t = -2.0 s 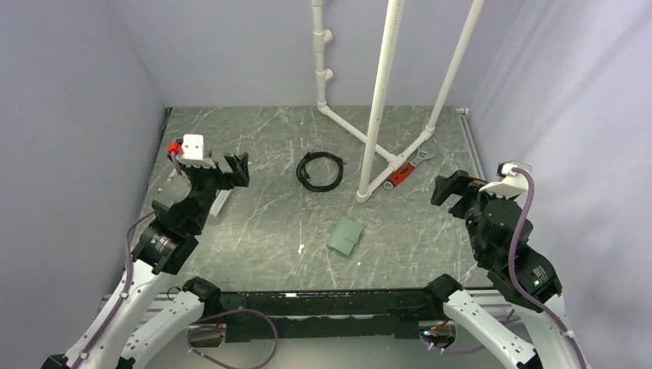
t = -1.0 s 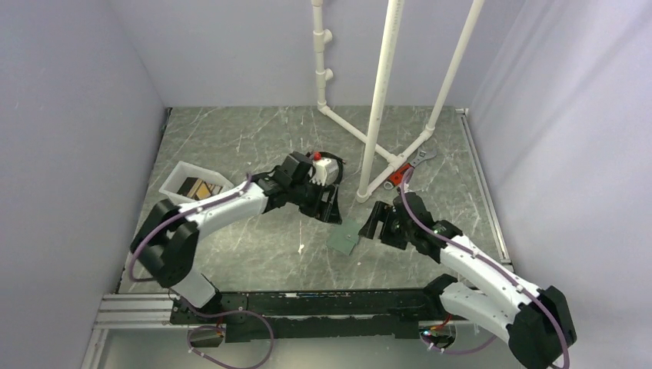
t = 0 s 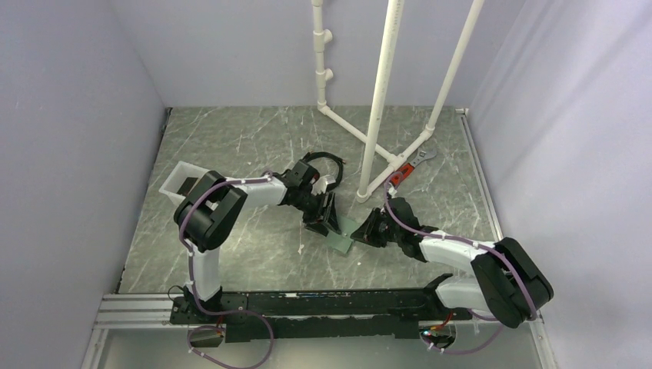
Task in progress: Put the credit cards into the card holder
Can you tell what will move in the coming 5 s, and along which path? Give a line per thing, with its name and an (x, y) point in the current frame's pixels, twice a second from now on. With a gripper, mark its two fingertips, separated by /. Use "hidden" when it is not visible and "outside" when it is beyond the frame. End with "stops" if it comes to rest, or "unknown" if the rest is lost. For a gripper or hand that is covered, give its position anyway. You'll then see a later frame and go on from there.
robot's left gripper: (330, 235)/(341, 233) (334, 232)/(335, 232) (337, 225)/(337, 225) (336, 227)/(336, 227) (334, 227)/(334, 227) (315, 217)/(334, 222) (313, 232)/(337, 239) (319, 234)/(344, 244) (318, 233)/(332, 239) (317, 226)/(338, 234) (325, 227)/(348, 235)

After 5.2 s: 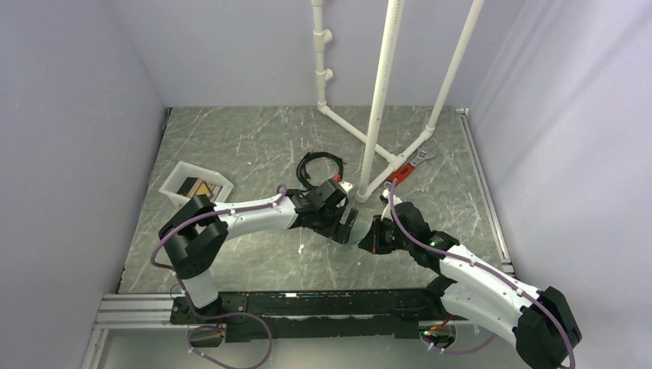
green card holder with blue sleeves: (347, 231) (349, 230) (346, 228) (341, 230) (334, 236) (334, 235) (335, 234) (334, 233) stops
robot's left gripper: (325, 230)/(347, 240) (325, 229)/(347, 242) (328, 226)/(334, 228) (318, 227)/(318, 227) (316, 243)/(316, 243) (320, 244)/(320, 244) (311, 239)/(322, 232) (305, 229)/(320, 227) (309, 237)/(316, 236) (310, 243)/(310, 243) (313, 242)/(313, 242)
robot's right gripper: (360, 245)/(360, 245) (360, 243)/(360, 243) (362, 244)/(362, 244) (366, 237)/(366, 237) (359, 232)/(375, 232) (343, 232)/(349, 233) (336, 233)/(341, 235) (319, 236)/(322, 236) (329, 224)/(340, 225) (338, 230)/(351, 232) (338, 233)/(346, 235)

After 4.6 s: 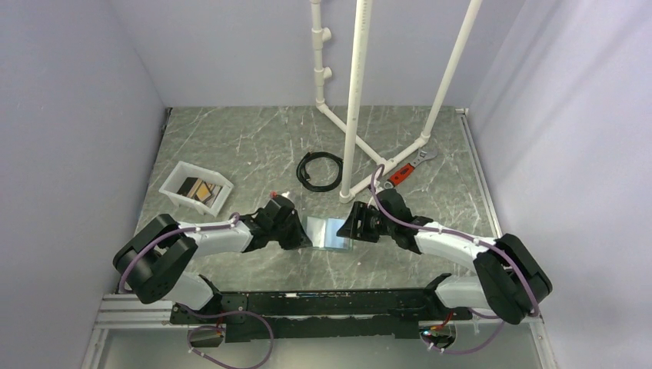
robot's left gripper: (311, 243)/(311, 243) (313, 242)/(313, 242) (314, 243)/(314, 243) (302, 247)/(313, 244) (318, 234)/(325, 233) (317, 235)/(322, 234) (315, 238)/(319, 237) (310, 237)/(317, 235) (296, 234)/(307, 230) (300, 231)/(312, 227) (309, 231)/(315, 228)
robot's right gripper: (338, 233)/(350, 235) (338, 234)/(346, 236) (324, 236)/(332, 238) (311, 232)/(320, 233) (320, 226)/(331, 228) (334, 226)/(344, 229) (335, 230)/(345, 234) (317, 230)/(328, 233) (301, 229)/(315, 230) (304, 226)/(322, 225) (327, 224)/(343, 226)

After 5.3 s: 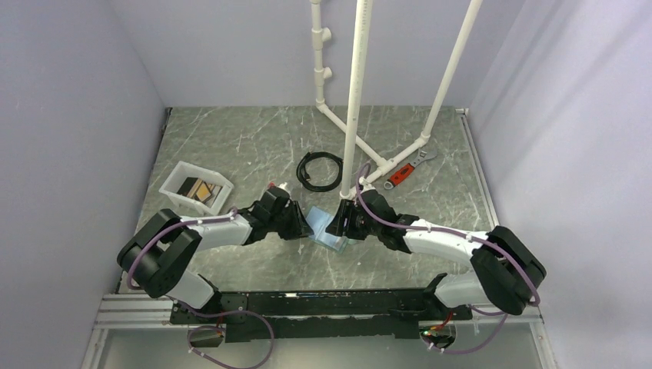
robot's left gripper: (307, 234)/(312, 232) (307, 235)/(312, 233) (295, 239)/(305, 235) (294, 230)/(314, 226) (303, 226)/(313, 225) (311, 241)/(313, 240) (312, 242)/(314, 241) (313, 243)/(315, 243) (302, 244)/(309, 242) (298, 239)/(314, 235) (302, 242)/(309, 240)
robot's right gripper: (327, 229)/(340, 231) (320, 229)/(333, 231) (300, 226)/(314, 227) (314, 219)/(331, 221) (331, 233)/(345, 235) (337, 236)/(349, 237) (332, 236)/(345, 237) (310, 234)/(323, 234) (298, 240)/(311, 239) (311, 226)/(325, 225) (329, 234)/(345, 236)

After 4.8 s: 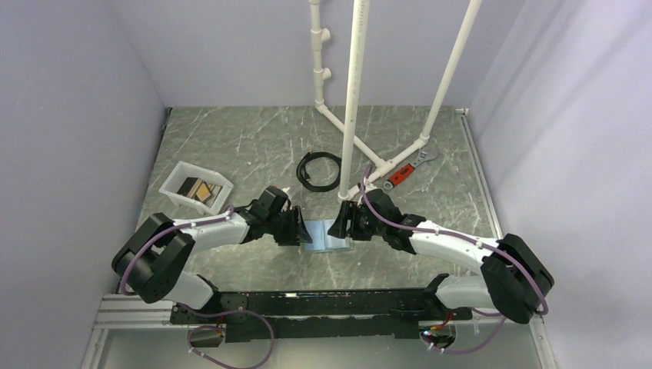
green card holder with blue sleeves: (327, 235) (324, 233) (320, 231) (315, 231) (312, 231) (313, 231) (313, 231) (320, 231) (330, 233) (339, 235) (345, 237)
robot's left gripper: (301, 243)/(311, 240) (303, 242)/(307, 241) (305, 241)/(308, 240) (296, 242)/(305, 240) (276, 243)/(291, 238) (287, 235)/(298, 232) (292, 234)/(294, 233) (300, 231)/(300, 231) (309, 232)/(310, 232) (318, 238)/(318, 238) (325, 240)/(325, 240)
robot's right gripper: (329, 232)/(344, 233) (326, 234)/(341, 235) (312, 232)/(326, 232) (302, 240)/(314, 238) (290, 233)/(300, 232) (314, 228)/(325, 228) (318, 231)/(330, 232) (305, 231)/(318, 232) (300, 232)/(314, 232) (325, 230)/(345, 230) (339, 237)/(360, 238)

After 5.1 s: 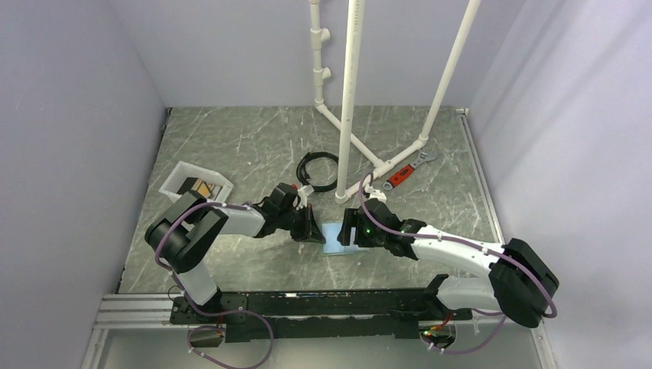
green card holder with blue sleeves: (345, 237) (340, 244) (332, 250) stops
robot's left gripper: (325, 240)/(325, 240) (324, 249)/(324, 249) (313, 257)/(313, 257) (314, 257)/(314, 257) (314, 257)/(314, 257) (315, 256)/(315, 256) (316, 256)/(316, 256) (314, 256)/(314, 256) (296, 258)/(310, 249) (314, 248)/(323, 244) (294, 235)/(311, 228)
robot's right gripper: (339, 237)/(361, 238) (324, 245)/(343, 241) (321, 244)/(340, 237) (334, 251)/(354, 245) (334, 252)/(352, 247) (331, 255)/(346, 250) (315, 248)/(331, 245) (311, 255)/(319, 253) (333, 238)/(336, 238) (341, 239)/(342, 239) (350, 238)/(351, 238)

